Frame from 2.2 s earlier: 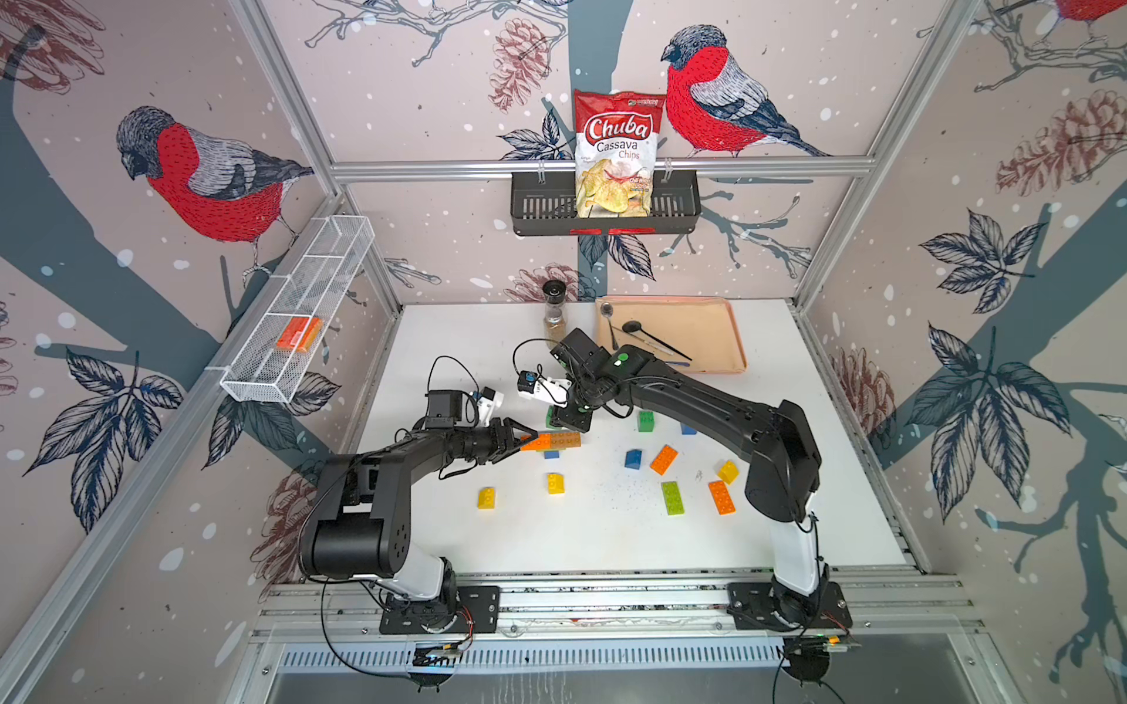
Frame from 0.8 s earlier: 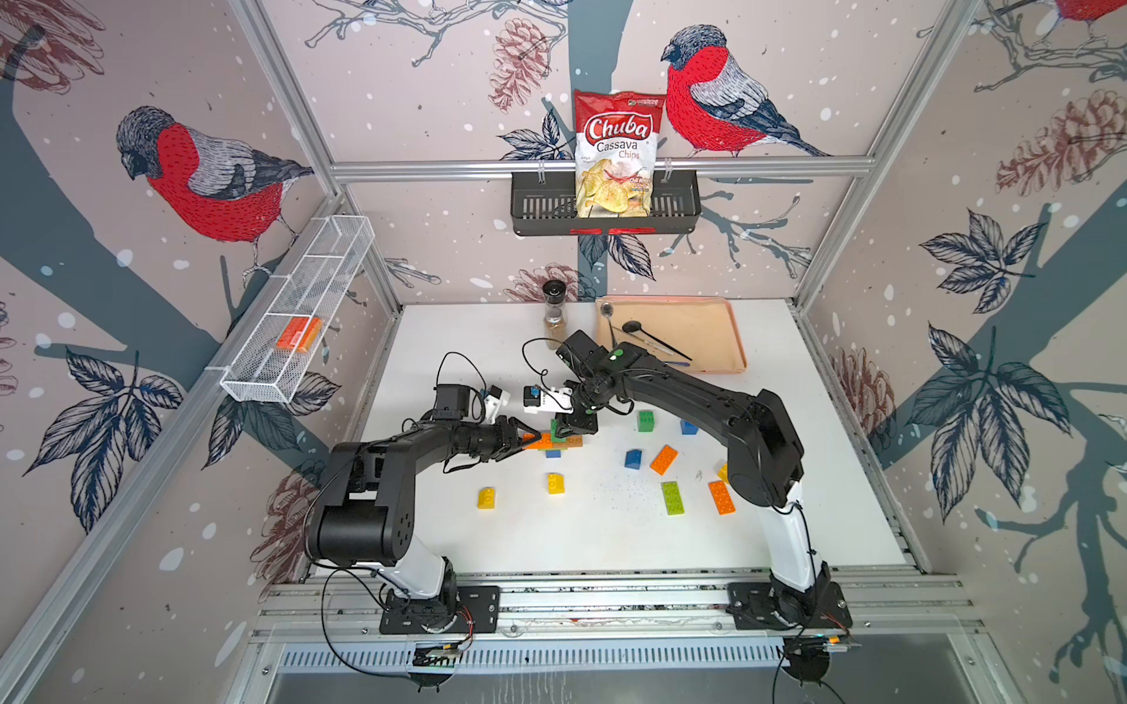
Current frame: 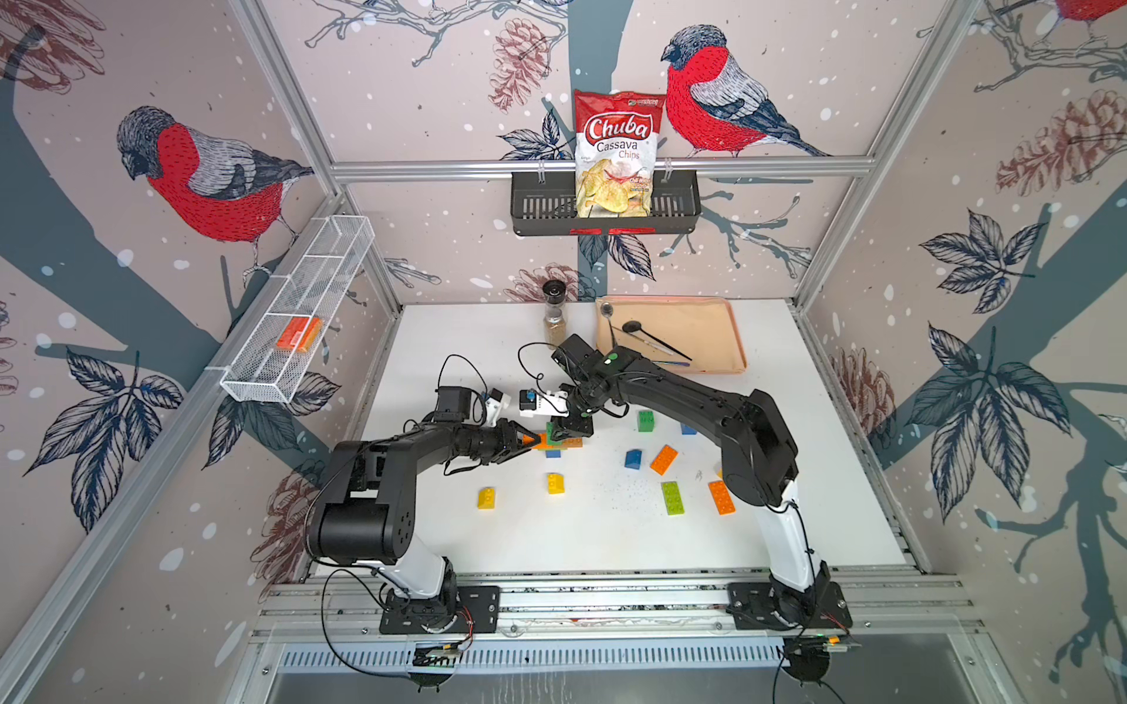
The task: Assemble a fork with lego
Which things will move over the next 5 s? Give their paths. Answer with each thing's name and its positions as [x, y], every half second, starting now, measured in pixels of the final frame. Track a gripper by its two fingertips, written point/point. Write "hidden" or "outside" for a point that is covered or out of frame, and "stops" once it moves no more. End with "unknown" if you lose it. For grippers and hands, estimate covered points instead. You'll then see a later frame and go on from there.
green lego brick: [557, 428] [557, 428] [556, 428] [555, 429] [555, 429] [554, 430] [551, 431] [550, 425] [537, 429] stops
robot's left gripper: [531, 447]/[539, 440] [532, 446]/[540, 440] [532, 446]/[540, 440] [532, 446]/[540, 441] [532, 446]/[540, 441] [532, 445]/[540, 440] [530, 444]/[541, 437] [510, 435]/[521, 427] [502, 437]/[513, 427] [502, 442]/[516, 429] [510, 441]/[522, 431]

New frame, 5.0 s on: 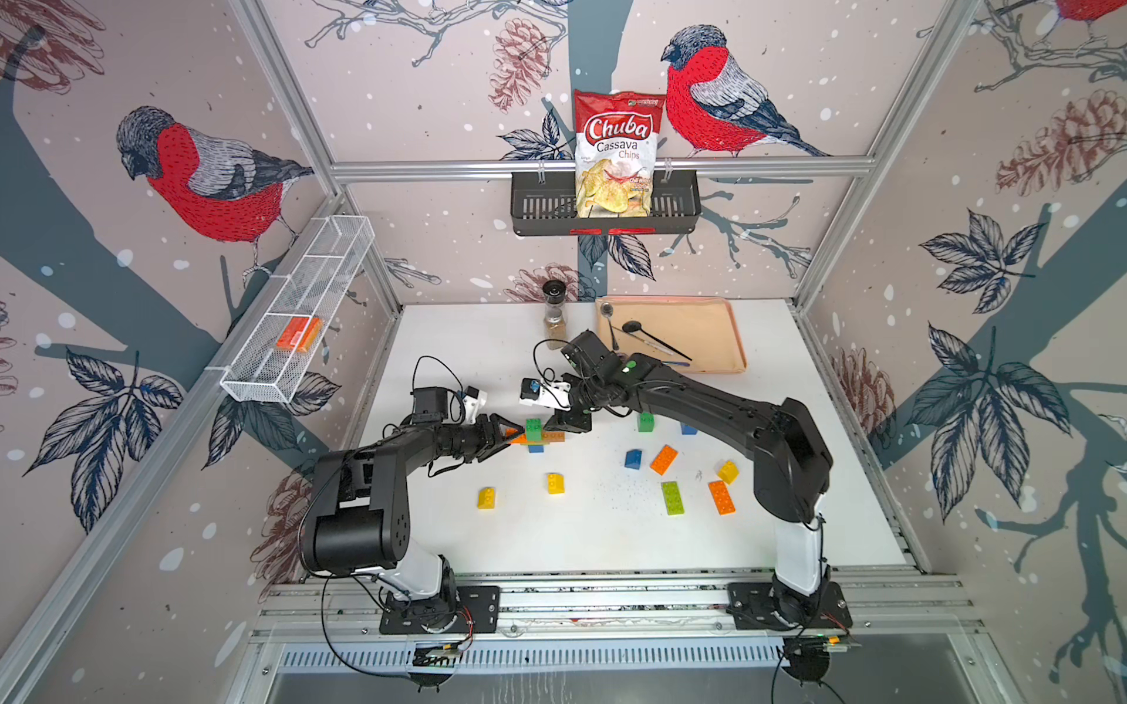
yellow lego brick: [555, 482] [555, 482] [555, 482] [555, 482] [555, 481] [557, 478] [562, 445] [563, 420] stops
robot's right gripper: [545, 429]/[546, 407] [562, 468]/[562, 448] [560, 485]/[559, 463] [557, 495]/[556, 472] [553, 495]/[553, 474] [552, 491]/[553, 476] [560, 455]/[560, 440] [562, 426]/[561, 412] [558, 435]/[556, 421] stops

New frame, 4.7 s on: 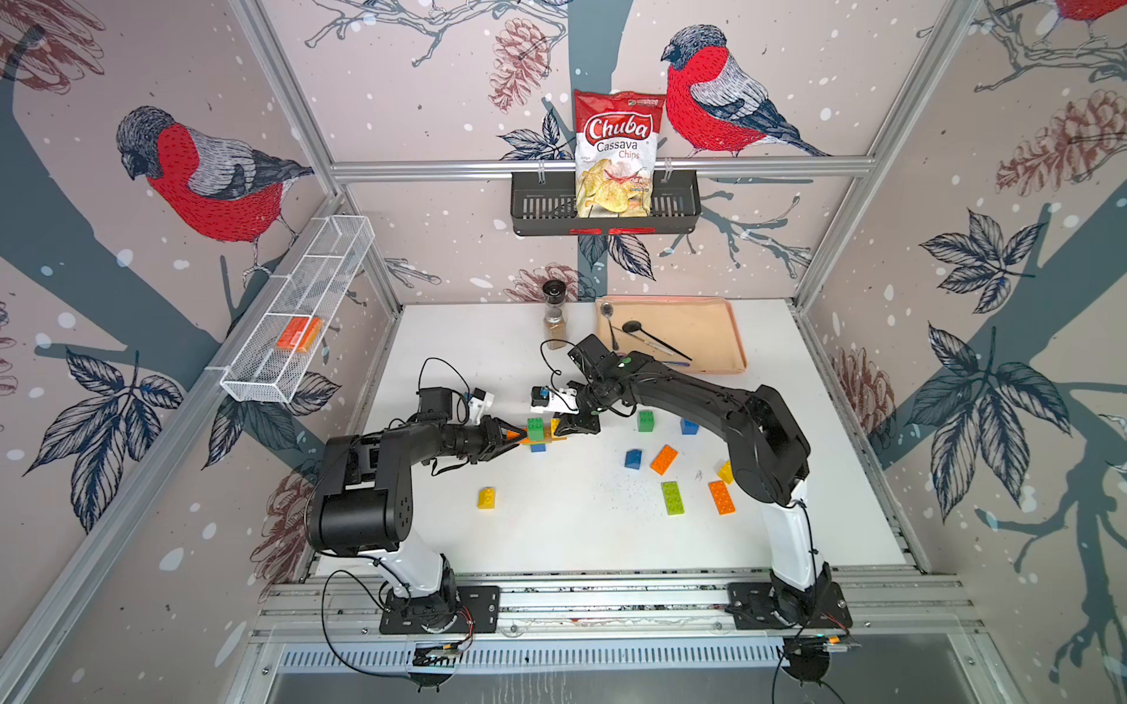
yellow lego brick: [486, 498] [486, 498] [486, 498] [486, 498] [486, 498] [486, 498] [486, 498] [486, 498] [485, 497] [501, 488] [519, 485]
robot's left gripper: [518, 443]/[525, 436] [518, 442]/[525, 436] [517, 442]/[524, 435] [517, 440]/[526, 433] [512, 441]/[525, 431] [483, 433]/[498, 420] [449, 438]/[464, 421] [446, 439]/[460, 421] [438, 441]/[450, 421] [445, 437]/[457, 420] [458, 412]/[476, 401]
robot's right gripper: [556, 434]/[555, 421] [556, 436]/[556, 423] [555, 435]/[555, 420] [555, 435]/[554, 417] [554, 436]/[553, 413] [548, 431]/[549, 407] [511, 489]/[510, 462] [496, 505]/[499, 480] [485, 508]/[489, 486] [502, 487]/[504, 472] [526, 495]/[527, 475]

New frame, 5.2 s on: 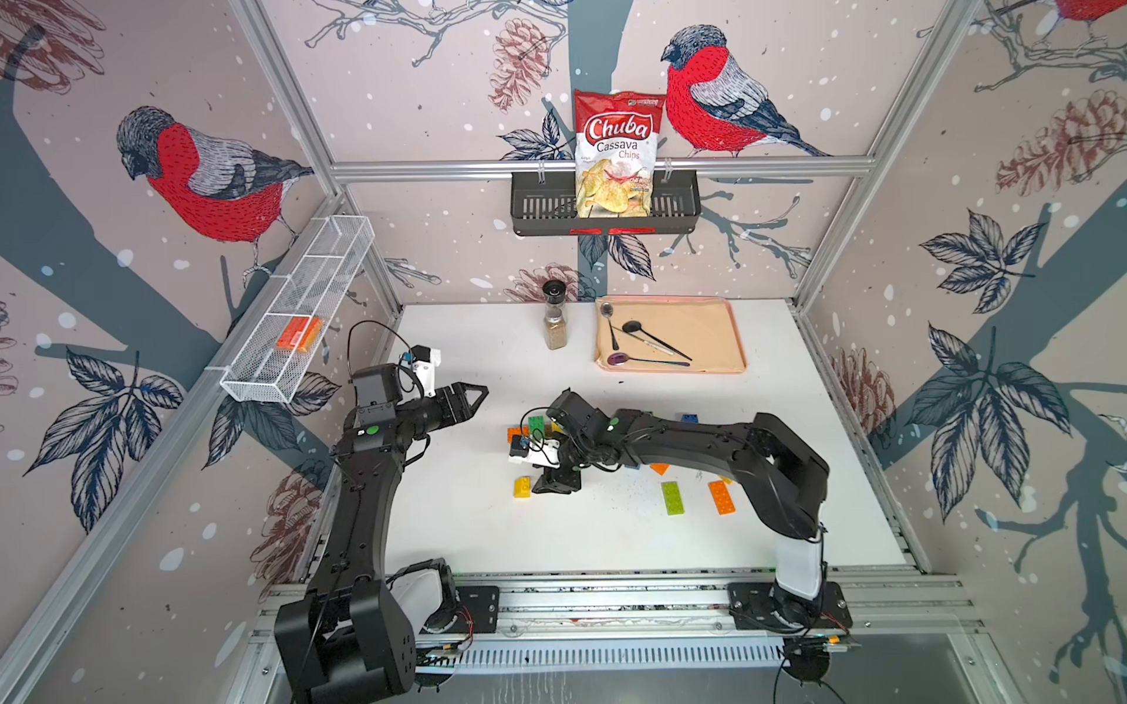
yellow lego brick: [523, 488] [523, 488] [523, 488] [523, 488] [523, 488] [523, 488] [523, 488] [524, 478] [515, 472] [502, 466] [495, 461]
robot's left gripper: [464, 397]/[485, 390] [488, 388]/[510, 407] [512, 425]/[518, 452] [520, 468]/[519, 496] [526, 469]/[524, 495] [526, 473]/[524, 498] [524, 475]/[523, 495] [525, 473]/[525, 484] [519, 462]/[519, 475] [502, 453]/[503, 467] [499, 439]/[501, 452]
robot's right gripper: [534, 492]/[535, 467] [585, 452]/[593, 432] [613, 438]/[624, 423] [613, 440]/[624, 428] [612, 440]/[622, 429] [611, 440]/[621, 430] [610, 443]/[619, 434] [604, 441]/[614, 432] [583, 427]/[594, 427] [564, 423]/[573, 431] [558, 416]/[564, 427]

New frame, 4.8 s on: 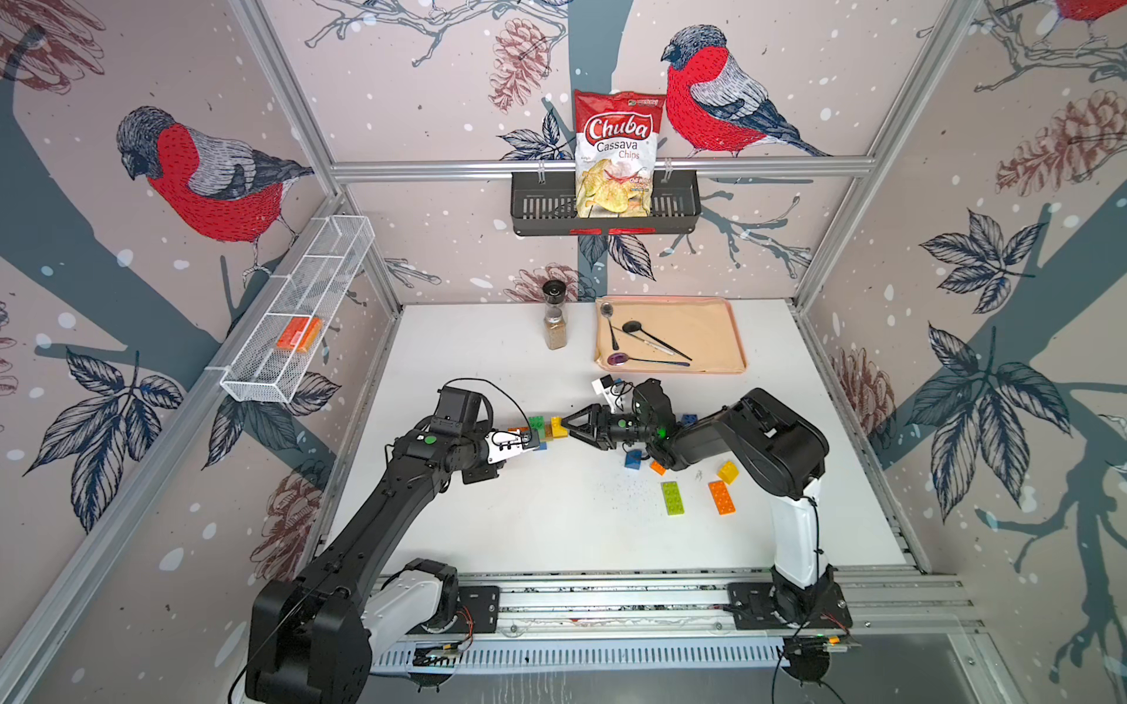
yellow lego brick: [495, 461] hidden hidden hidden hidden [499, 431] [507, 430] [512, 429] [517, 428] stops
robot's left gripper: [500, 445]/[502, 458] [497, 436]/[499, 450] [493, 436]/[496, 449] [494, 432]/[496, 444] [495, 428]/[498, 440] [499, 418]/[502, 430] [506, 424]/[508, 436] [511, 430]/[512, 441] [514, 423]/[515, 434] stops

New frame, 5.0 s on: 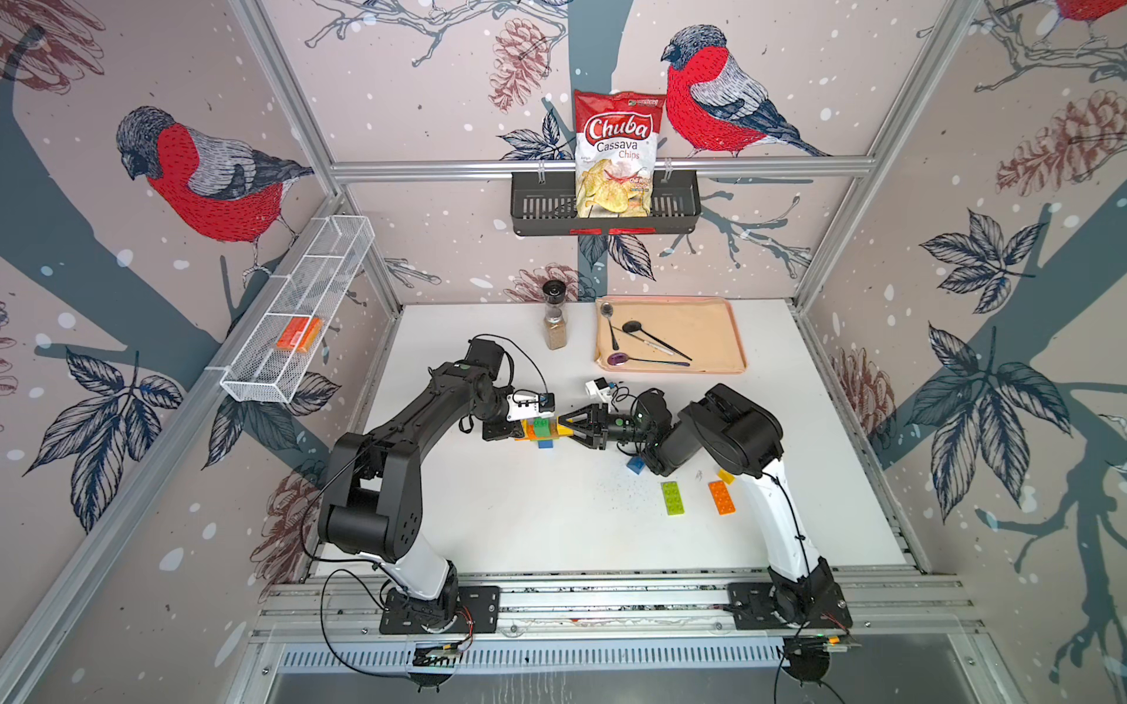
robot's left gripper: [521, 422]/[521, 434] [521, 421]/[521, 433] [520, 417]/[521, 432] [519, 411]/[522, 435] [507, 398]/[516, 425] [488, 378]/[515, 401] [465, 368]/[500, 373] [455, 384]/[487, 379] [453, 386]/[483, 380] [449, 386]/[479, 380] [444, 384]/[473, 376]
robot's right gripper: [559, 423]/[560, 431] [560, 422]/[561, 432] [561, 417]/[562, 430] [563, 420]/[566, 432] [573, 417]/[578, 427] [580, 405]/[592, 401] [557, 417]/[565, 394] [542, 428]/[546, 406] [538, 428]/[540, 414] [538, 426]/[540, 414] [533, 433]/[534, 425]

